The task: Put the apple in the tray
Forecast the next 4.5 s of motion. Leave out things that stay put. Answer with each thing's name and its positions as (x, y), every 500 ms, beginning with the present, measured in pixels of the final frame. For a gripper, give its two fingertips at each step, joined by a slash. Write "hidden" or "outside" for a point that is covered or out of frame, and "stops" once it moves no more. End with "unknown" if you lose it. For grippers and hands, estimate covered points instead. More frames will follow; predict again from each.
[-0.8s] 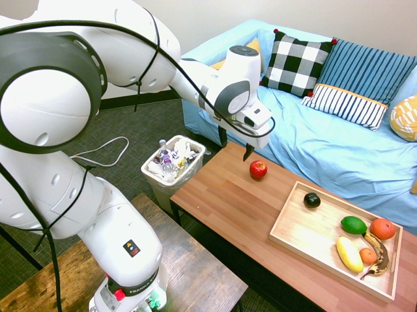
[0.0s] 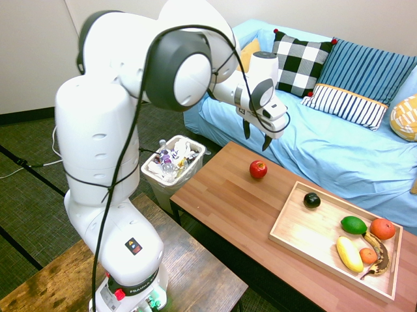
red apple: (258, 170) (258, 170) (258, 170) (258, 170) (258, 170) (276, 185) (297, 203) (308, 219) (308, 228) (308, 229)
gripper: (264, 147)/(249, 136) (268, 157)/(255, 146) (264, 167)/(252, 157) (263, 174)/(251, 163) (263, 174)/(252, 164) (274, 164)/(264, 153) (308, 199)/(298, 184) (308, 228)/(300, 212) (309, 238)/(301, 221) (310, 238)/(300, 219)

